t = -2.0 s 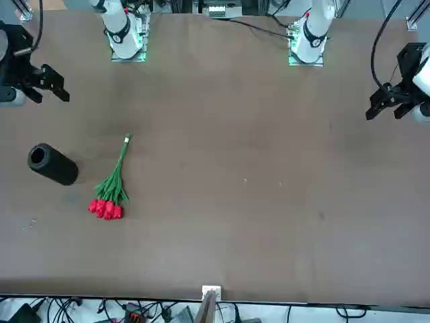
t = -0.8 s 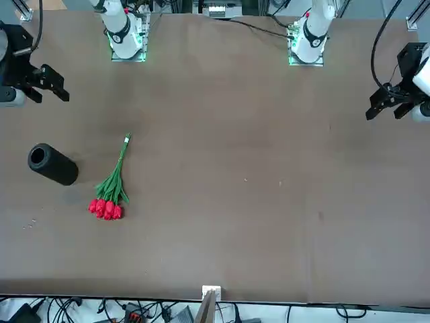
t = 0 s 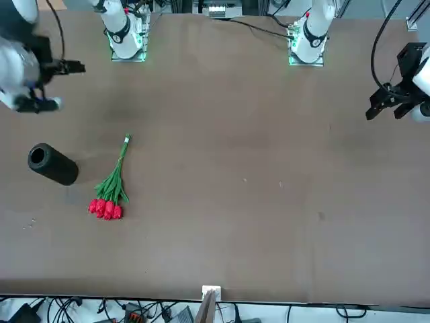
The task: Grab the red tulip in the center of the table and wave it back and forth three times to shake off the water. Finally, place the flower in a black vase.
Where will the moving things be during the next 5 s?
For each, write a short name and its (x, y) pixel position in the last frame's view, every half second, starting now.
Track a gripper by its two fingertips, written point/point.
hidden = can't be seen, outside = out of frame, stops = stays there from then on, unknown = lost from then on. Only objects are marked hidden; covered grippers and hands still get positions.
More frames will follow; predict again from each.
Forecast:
red tulip bouquet: (112, 185) (112, 185) (112, 185) (112, 185) (112, 185) (112, 185) (112, 185) (112, 185) (111, 185) (98, 195) (52, 200)
left gripper: (85, 69)/(81, 65) (108, 91)/(105, 101) (113, 113)/(110, 123) (118, 136)/(114, 145) (122, 158)/(118, 168) (123, 160)/(118, 168) (123, 162)/(118, 169) (123, 164)/(118, 170) (122, 164)/(118, 169) (112, 171)/(108, 178) (75, 176)/(72, 185)

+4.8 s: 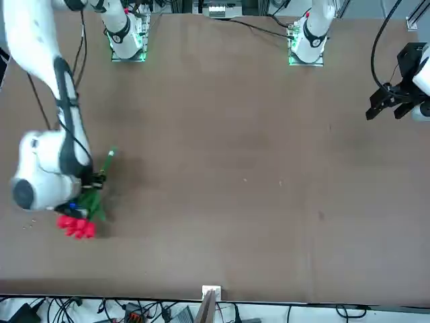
red tulip bouquet: (88, 201) (17, 199) (4, 178) hidden (3, 186) (27, 189) (39, 187) (3, 169) (2, 170) (8, 176) (22, 176)
left gripper: (105, 176)/(101, 184) (46, 175)/(43, 185) outside outside outside outside (77, 168)/(71, 185) (8, 167)/(4, 183) outside outside outside

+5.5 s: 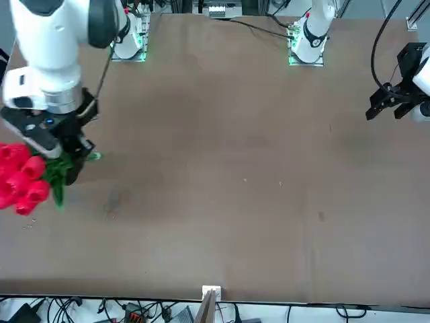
red tulip bouquet: (37, 176) hidden hidden hidden (14, 176) (31, 180) (25, 170) (3, 156) hidden hidden hidden
left gripper: (85, 155)/(77, 172) outside outside outside (30, 164)/(28, 180) (79, 156)/(73, 171) (80, 150)/(73, 166) outside outside outside outside

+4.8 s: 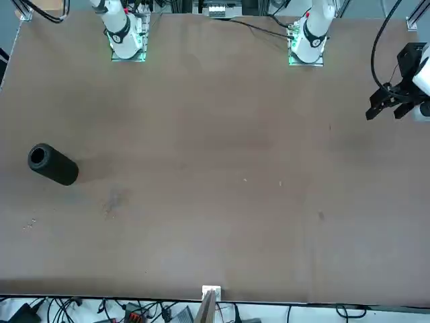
red tulip bouquet: hidden hidden (7, 158) (6, 156) (7, 155) (7, 155) (7, 154) (9, 155) (11, 155) (16, 153) (21, 150)
left gripper: outside outside (1, 154)/(2, 165) (1, 154)/(2, 165) outside (18, 152)/(18, 162) (26, 151)/(26, 161) (30, 153)/(29, 162) (35, 149)/(34, 158) (44, 130)/(43, 138) (53, 111)/(52, 117)

